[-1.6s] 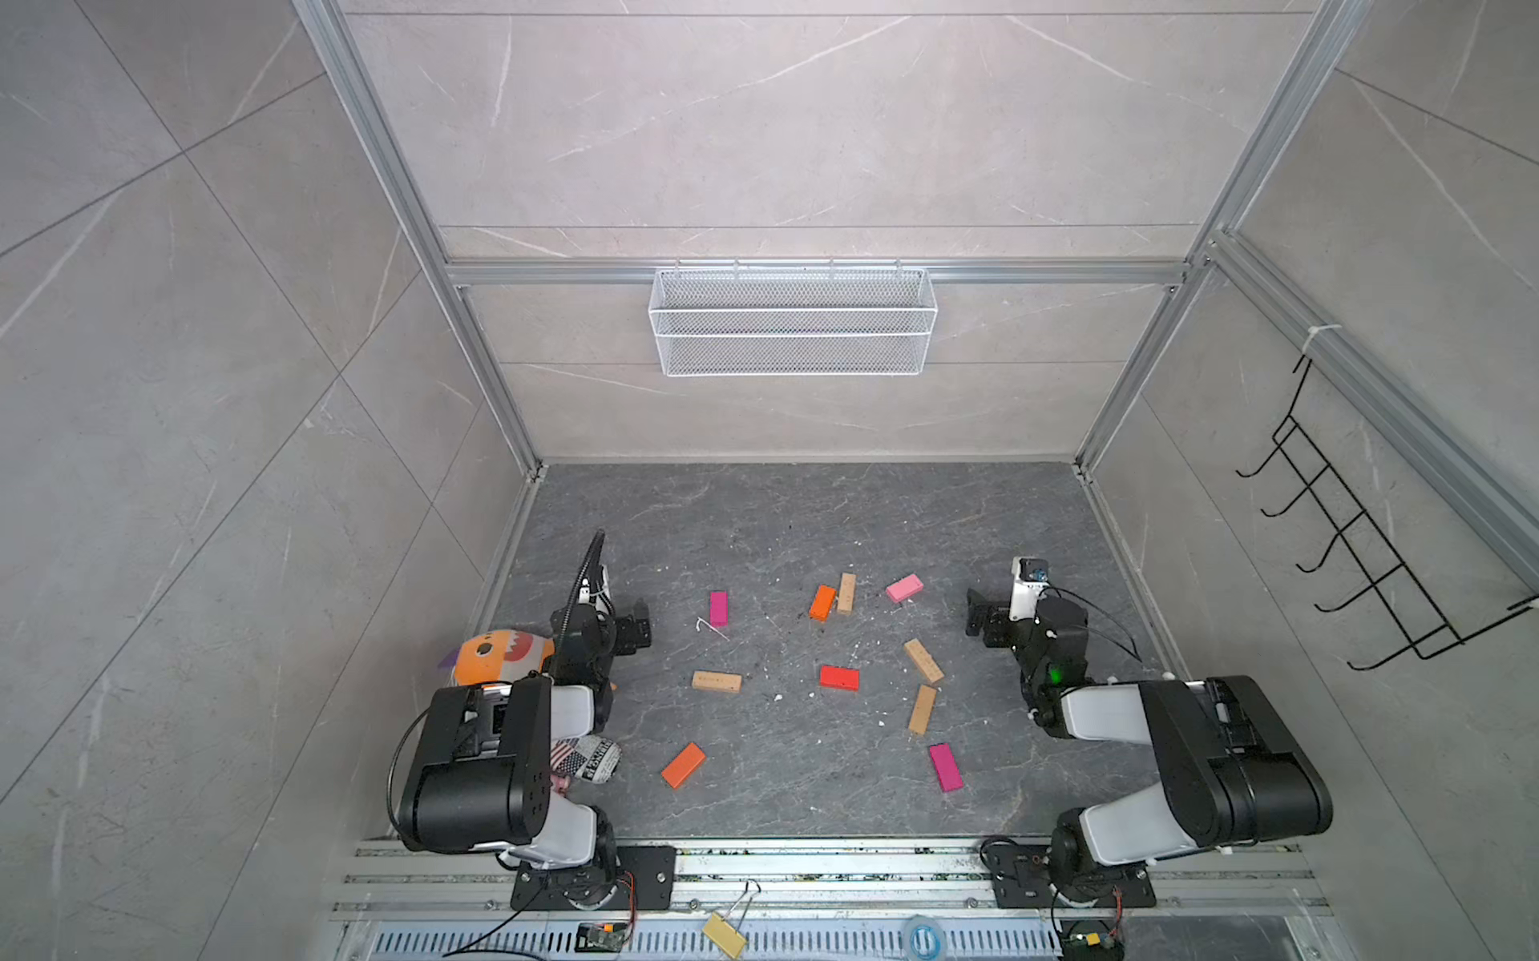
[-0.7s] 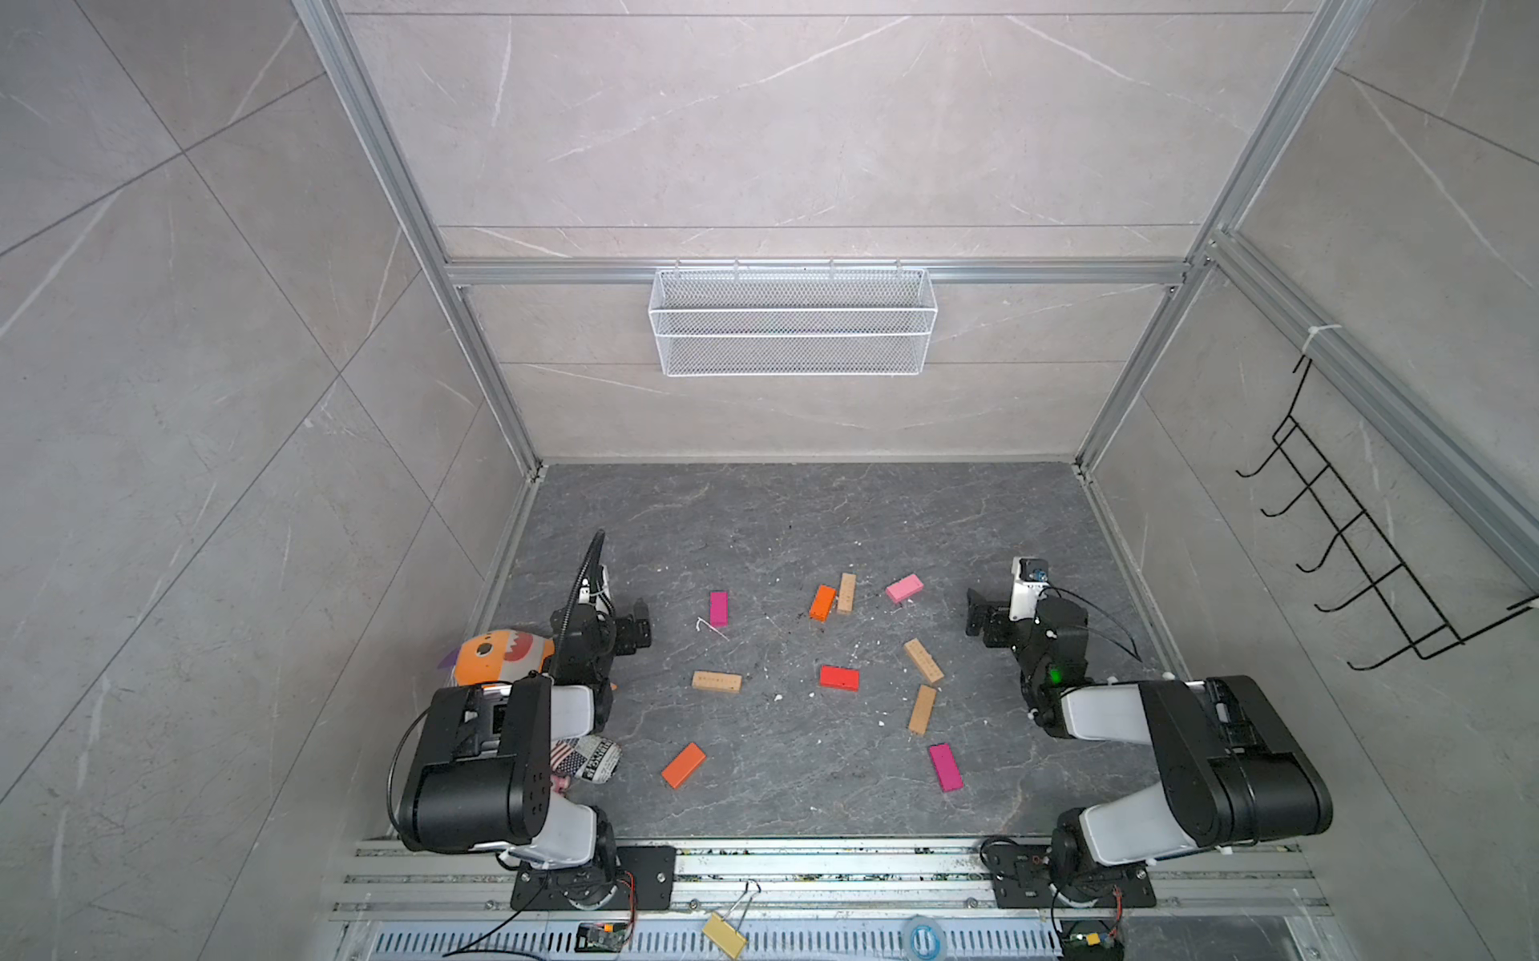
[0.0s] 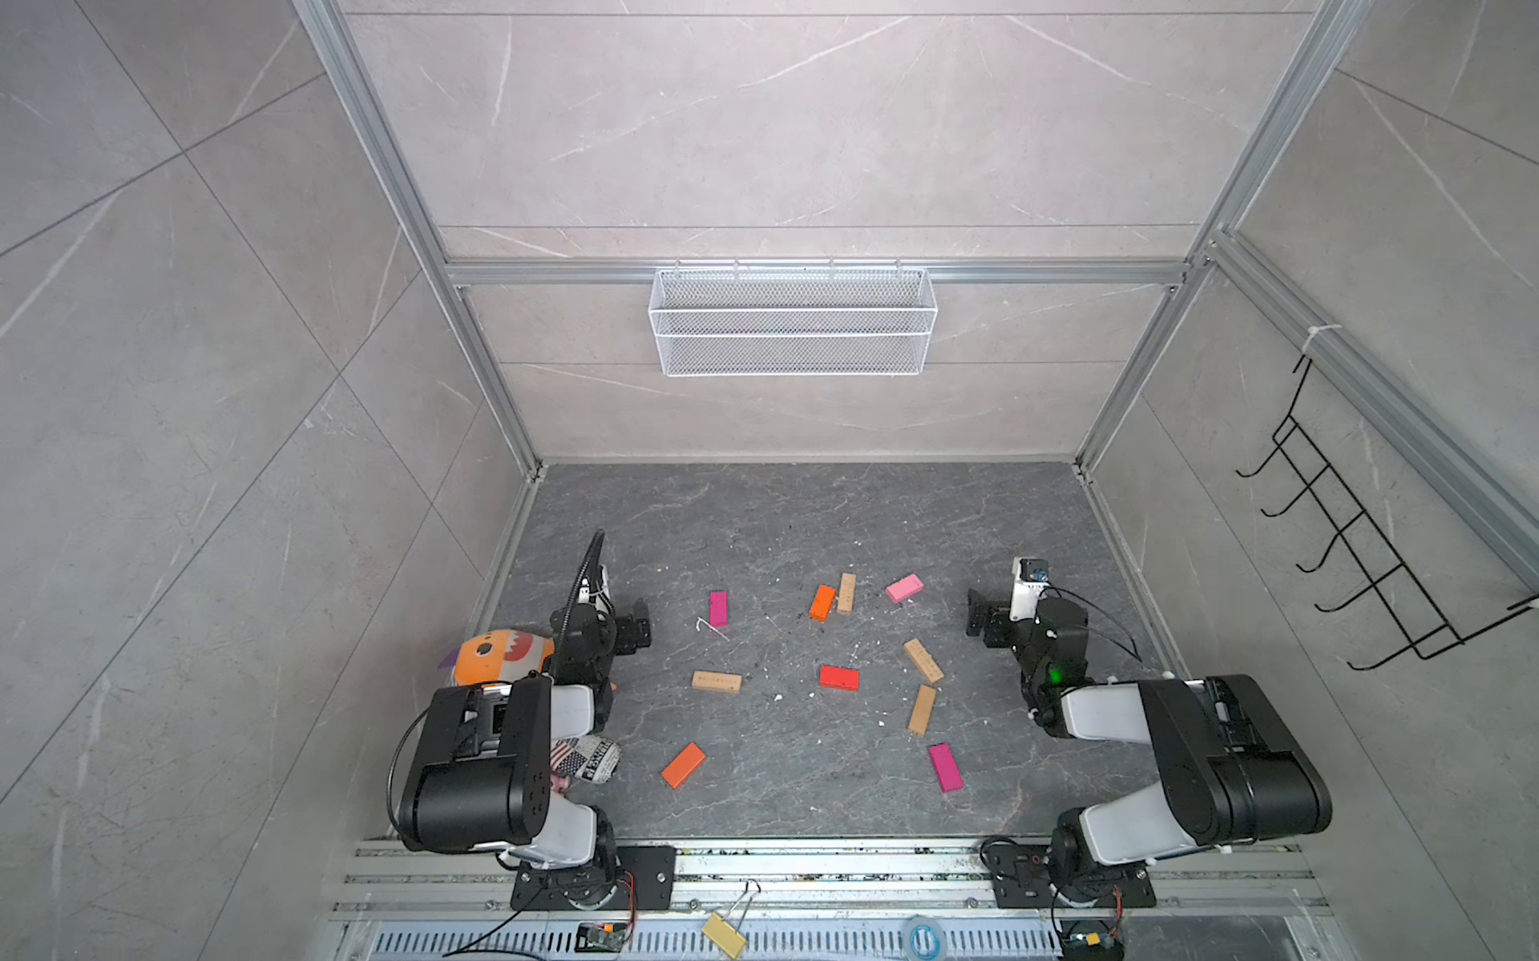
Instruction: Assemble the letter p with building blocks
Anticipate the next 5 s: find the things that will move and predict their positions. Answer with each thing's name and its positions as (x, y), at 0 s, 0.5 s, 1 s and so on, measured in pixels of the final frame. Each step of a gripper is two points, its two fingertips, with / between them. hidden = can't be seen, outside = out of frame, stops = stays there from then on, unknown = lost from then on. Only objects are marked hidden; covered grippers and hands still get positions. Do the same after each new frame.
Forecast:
magenta block: (719, 608) (719, 608) (719, 608) (719, 608) (719, 608) (721, 617) hidden hidden hidden (745, 596) (755, 602)
robot's left gripper: (582, 607)/(639, 602) (564, 566)/(622, 540) (572, 609)/(620, 568) (649, 622)/(697, 591) (699, 630)/(749, 612) (716, 619)/(764, 604) (749, 607)/(798, 598) (717, 615)/(771, 614) (710, 600)/(760, 599) (721, 590)/(760, 590) (744, 603)/(777, 601)
robot's right gripper: (970, 592)/(1027, 592) (1006, 541)/(1064, 560) (1019, 547)/(1063, 582) (965, 578)/(1002, 605) (914, 621)/(953, 635) (903, 627)/(941, 639) (901, 633)/(940, 645) (891, 639)/(928, 649) stops

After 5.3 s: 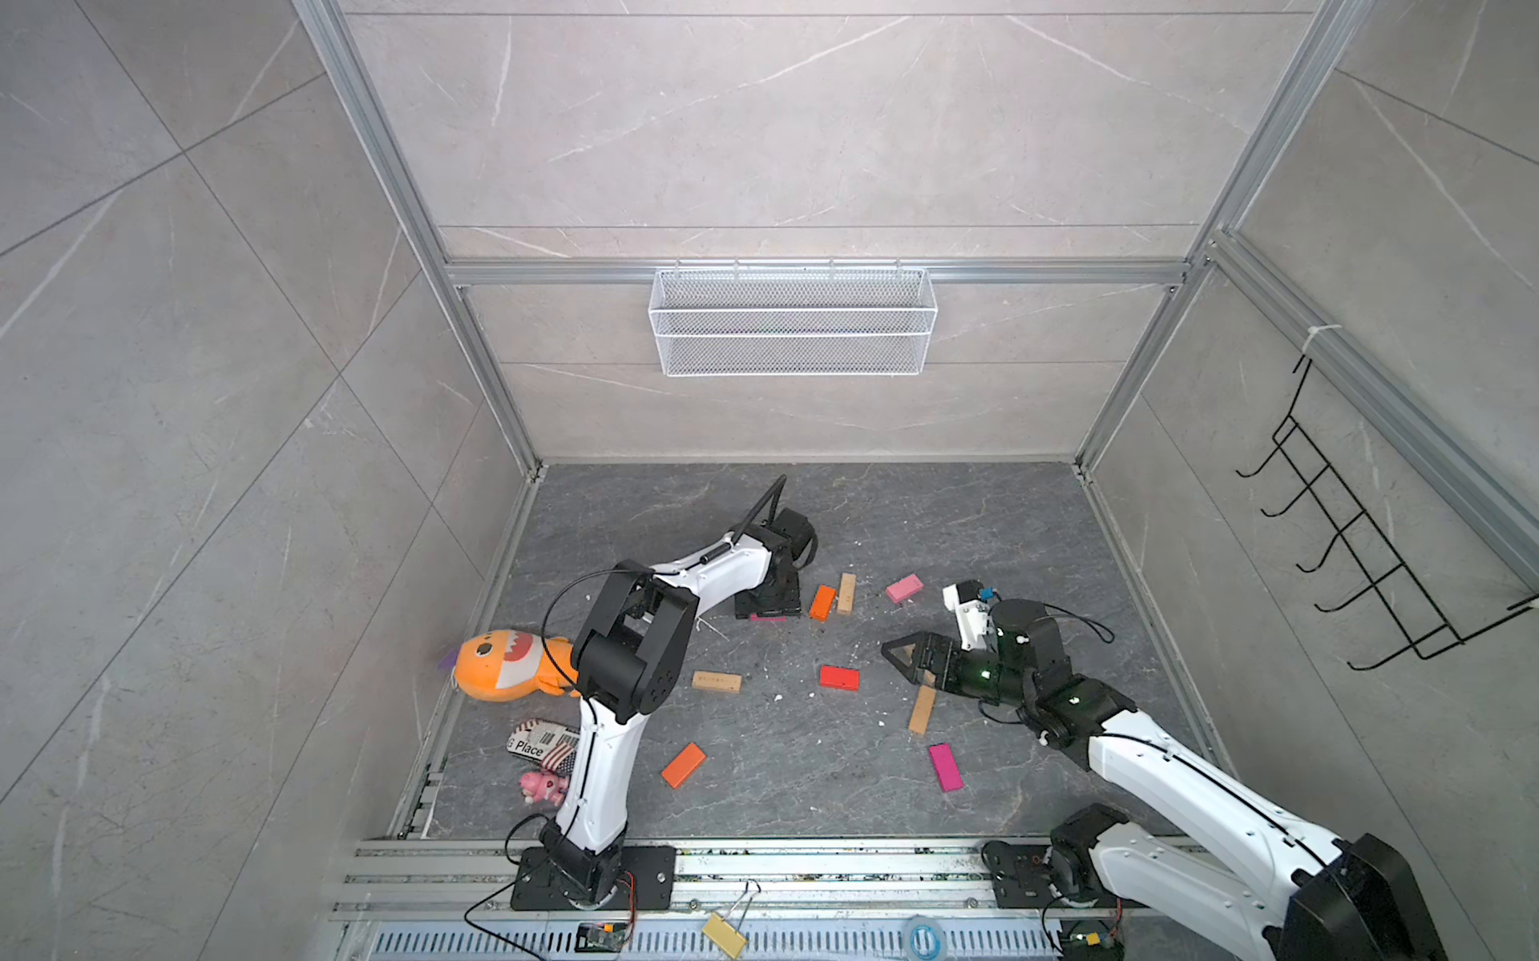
robot's left gripper: (751, 612)/(785, 609) (751, 613)/(785, 609) (747, 614)/(789, 610) (738, 615)/(792, 610) (727, 598)/(786, 591) (677, 618)/(728, 596) (678, 634)/(729, 616) stops
robot's right gripper: (883, 649)/(920, 659) (880, 649)/(917, 659) (879, 650)/(916, 659) (880, 650)/(919, 660) (858, 637)/(898, 646) (808, 624)/(848, 627) (798, 613)/(834, 616) (804, 610)/(837, 614) stops

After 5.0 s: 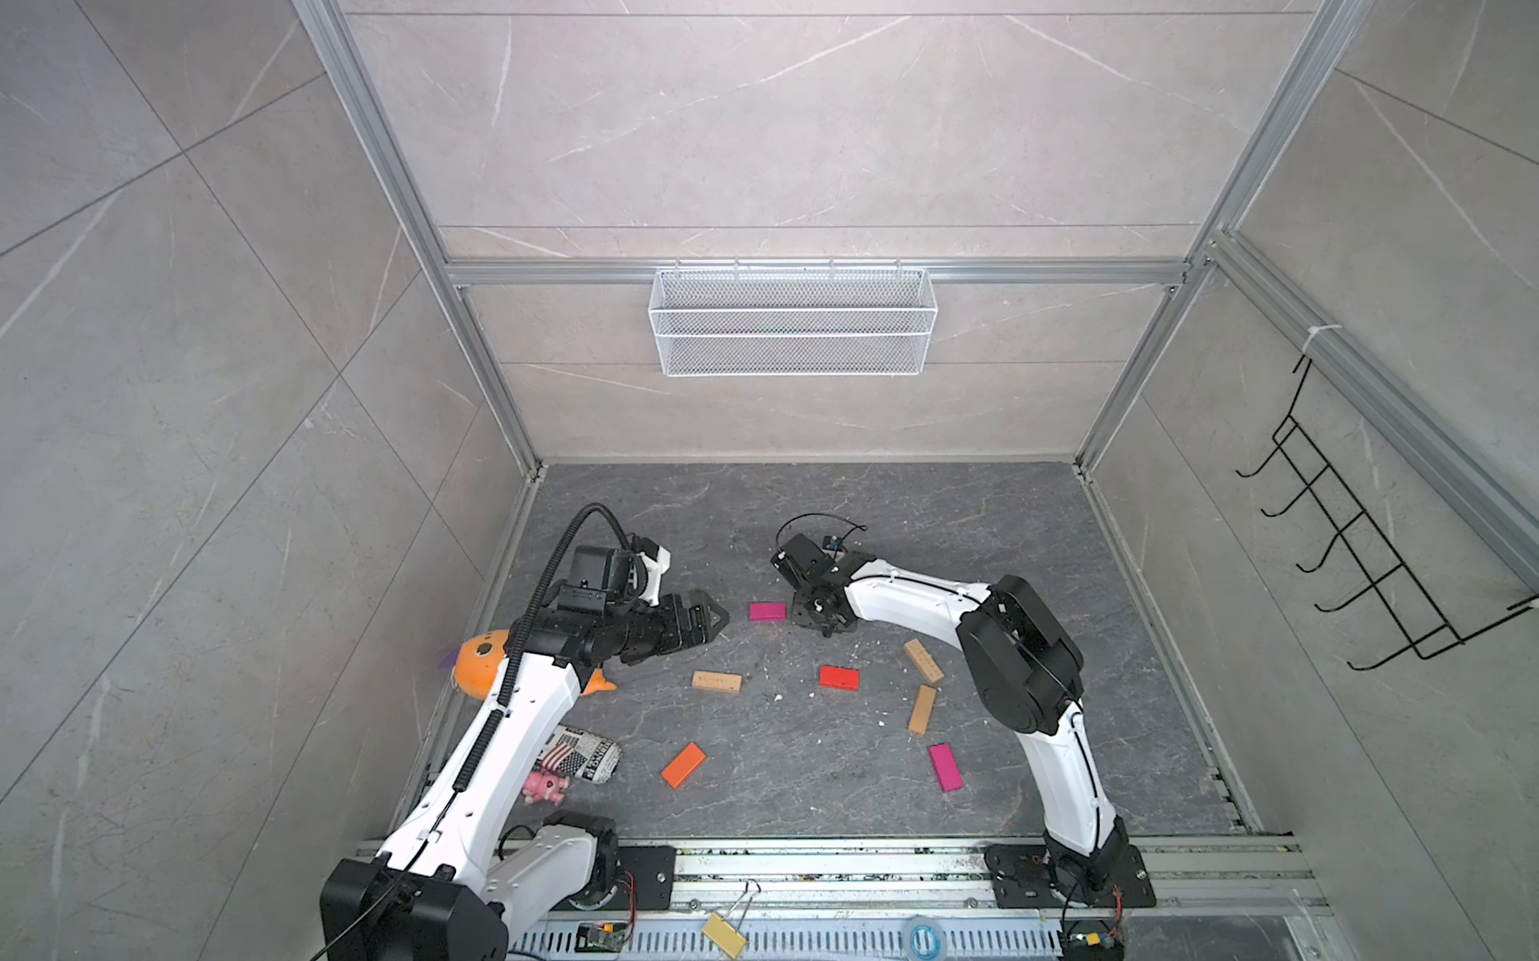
robot's left gripper: (676, 635)/(727, 619) (676, 635)/(726, 618) (674, 638)/(724, 622) (673, 641)/(724, 624) (673, 641)/(724, 624) (673, 641)/(723, 625) (673, 641)/(723, 625) (673, 643)/(723, 626) (670, 643)/(721, 626) (663, 651)/(715, 627) (691, 704)/(739, 666)
robot's right gripper: (812, 613)/(829, 615) (812, 644)/(830, 643) (791, 635)/(809, 633) (789, 637)/(807, 635) (786, 634)/(803, 632) (785, 632)/(802, 629) (783, 632)/(803, 629) (776, 633)/(808, 628) (771, 632)/(822, 623) (821, 632)/(878, 624) (843, 645)/(898, 639)

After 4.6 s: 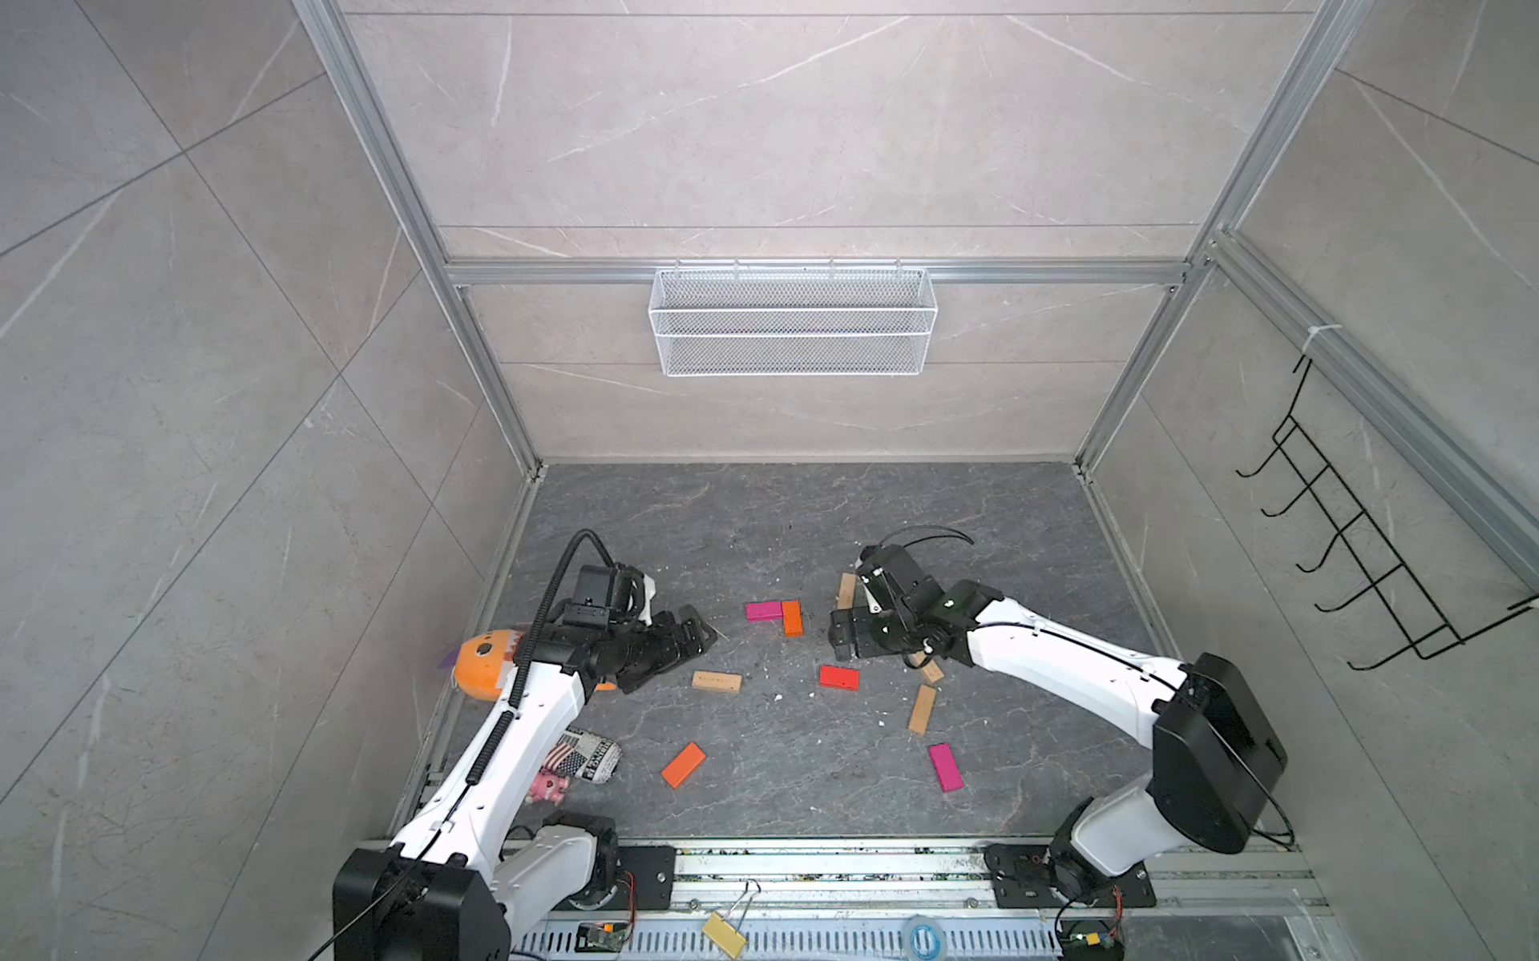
robot's left gripper: (666, 664)/(715, 636) (692, 713)/(740, 670) (699, 709)/(738, 660) (707, 681)/(743, 634) (707, 662)/(744, 622) (711, 678)/(748, 651) (718, 687)/(744, 667) (724, 693)/(743, 679) (728, 695)/(741, 686) (730, 697)/(744, 690) (746, 697)/(761, 693)
robot's right gripper: (831, 637)/(887, 629) (844, 647)/(899, 641) (849, 651)/(904, 645) (852, 652)/(906, 646) (853, 655)/(907, 649) (850, 659)/(904, 653) (853, 667)/(906, 660) (853, 666)/(906, 659) stops

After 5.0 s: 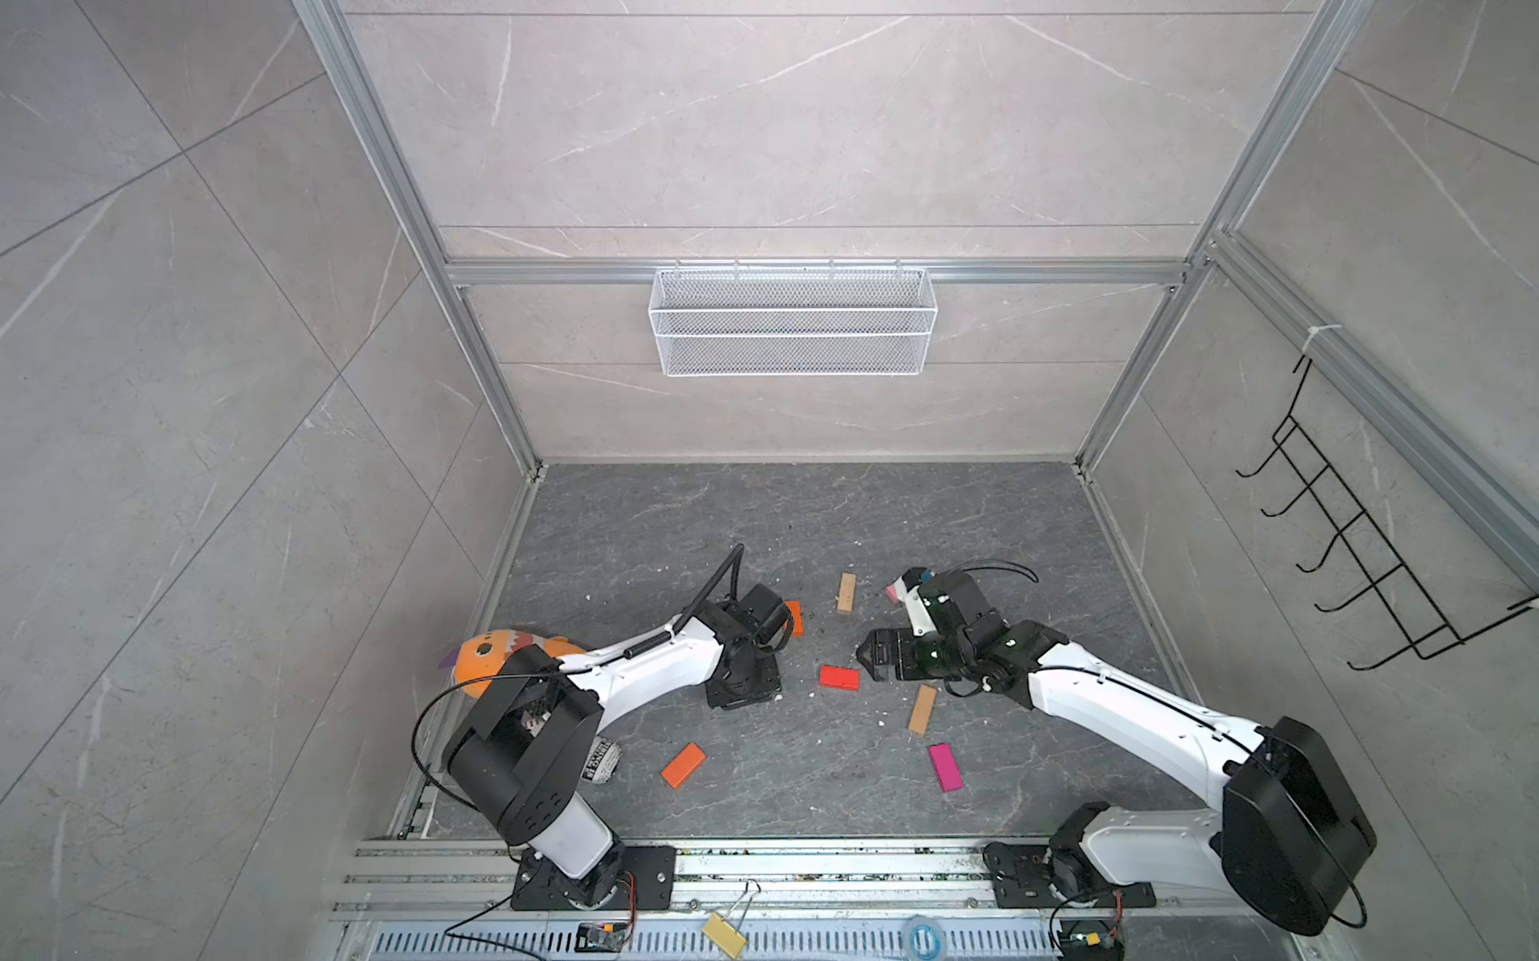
robot's left gripper: (746, 697)/(761, 693) (750, 677)/(765, 674) (749, 670)/(763, 668) stops

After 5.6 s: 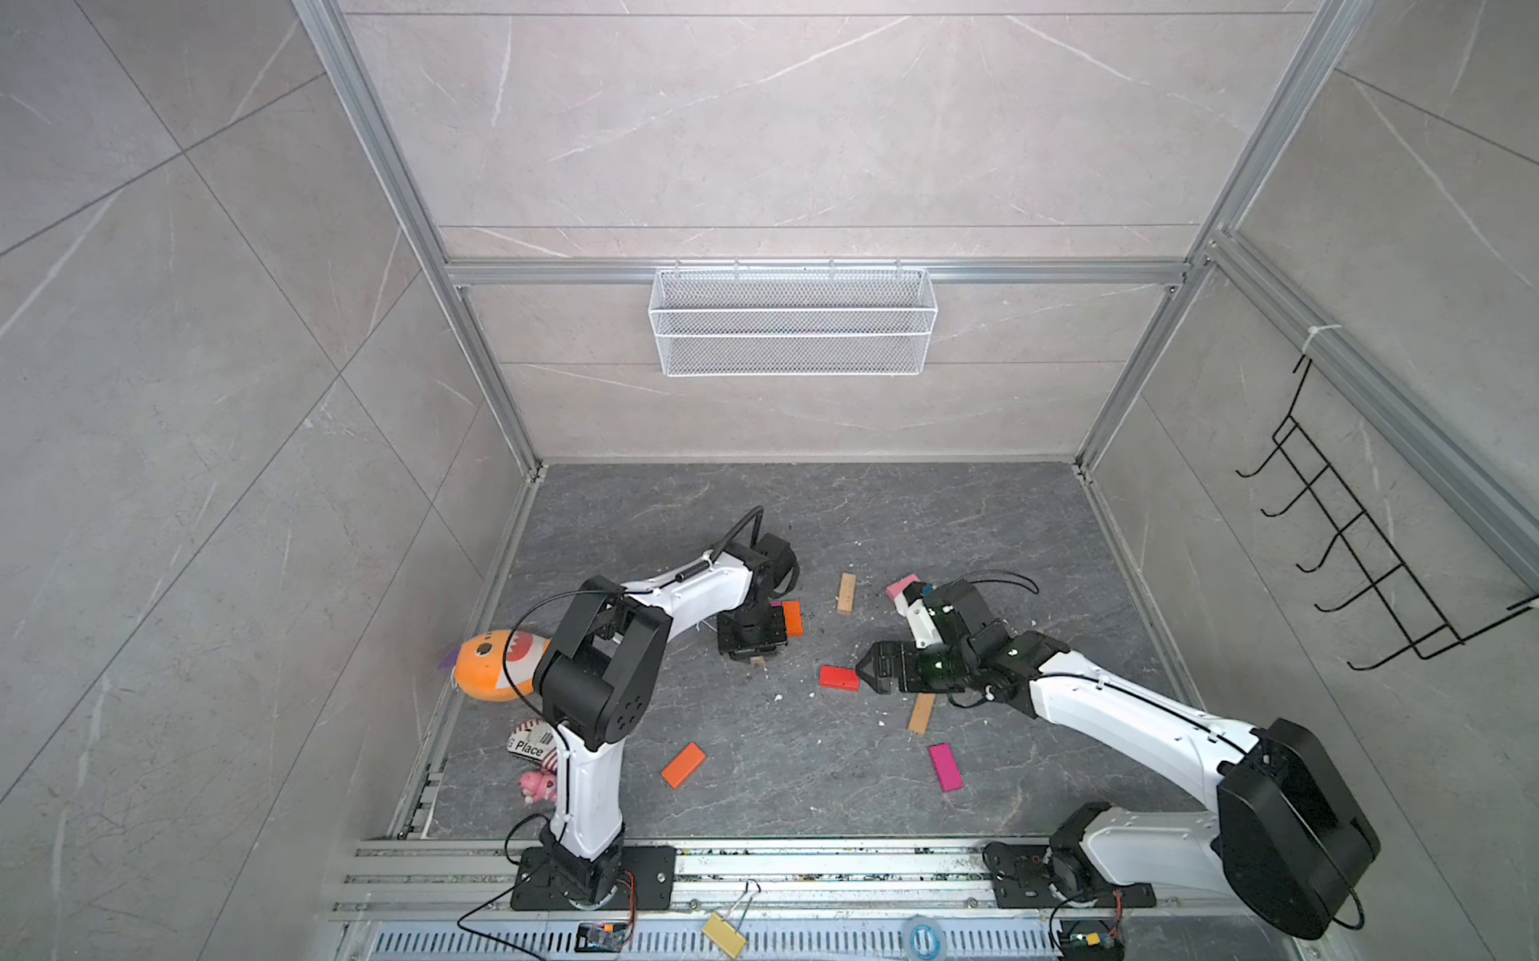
robot's left gripper: (751, 660)/(765, 658) (751, 660)/(765, 658) (748, 661)/(768, 658) (743, 662)/(774, 656) (730, 654)/(788, 643) (729, 645)/(786, 634) (701, 646)/(760, 641) (686, 639)/(747, 641) (685, 644)/(747, 650) stops
robot's right gripper: (858, 670)/(907, 671) (858, 670)/(907, 671) (857, 670)/(906, 671) (857, 671)/(906, 672) (856, 665)/(905, 666) (858, 667)/(909, 667) (834, 674)/(887, 676) (822, 672)/(870, 680) (812, 671)/(857, 677) (812, 675)/(850, 679) (793, 656)/(829, 656)

